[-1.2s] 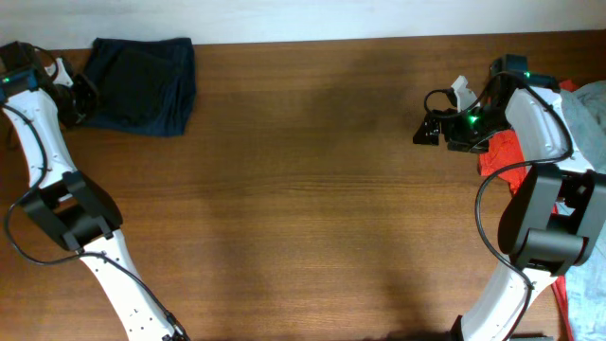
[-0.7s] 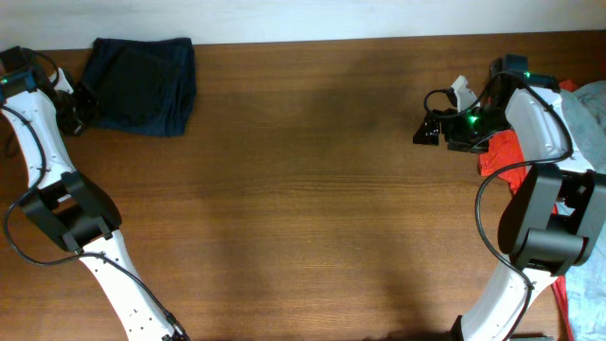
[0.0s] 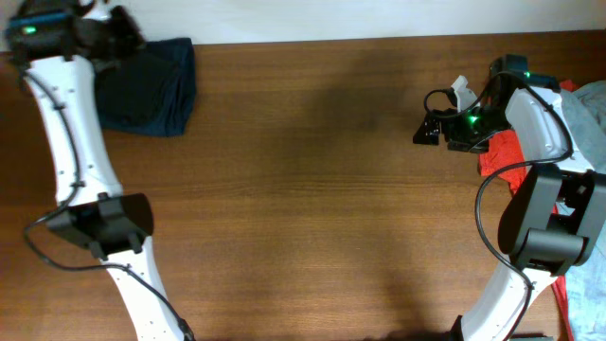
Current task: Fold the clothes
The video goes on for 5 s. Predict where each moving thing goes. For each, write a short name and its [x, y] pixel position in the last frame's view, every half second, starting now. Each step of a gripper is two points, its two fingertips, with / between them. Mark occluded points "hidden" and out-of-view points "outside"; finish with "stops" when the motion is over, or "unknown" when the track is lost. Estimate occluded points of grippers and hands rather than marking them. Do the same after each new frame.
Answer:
robot's left gripper: [144, 44]/[147, 42] [177, 47]/[221, 29] [181, 47]/[225, 29] [184, 47]/[229, 30] [187, 47]/[232, 30] [187, 47]/[232, 30] [187, 47]/[232, 30] [187, 47]/[232, 30] [187, 47]/[232, 30] [187, 47]/[232, 30] [188, 62]/[233, 45]
robot's right gripper: [415, 140]/[448, 146] [415, 140]/[448, 146] [415, 140]/[448, 146] [416, 125]/[452, 127] [407, 139]/[458, 106] [455, 296]/[524, 249] [411, 223]/[468, 195] [416, 205]/[467, 195] [419, 209]/[468, 202] stops

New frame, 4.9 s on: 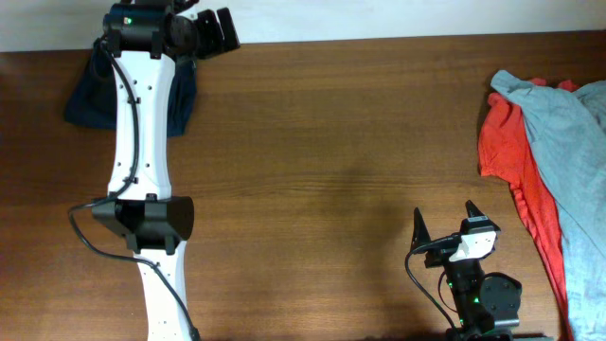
robot's left gripper: [188, 56]/[233, 39] [140, 80]/[199, 60] [169, 193]/[217, 178] [181, 210]/[223, 199] [176, 224]/[217, 213] [157, 230]/[202, 217] [147, 222]/[198, 214] stops

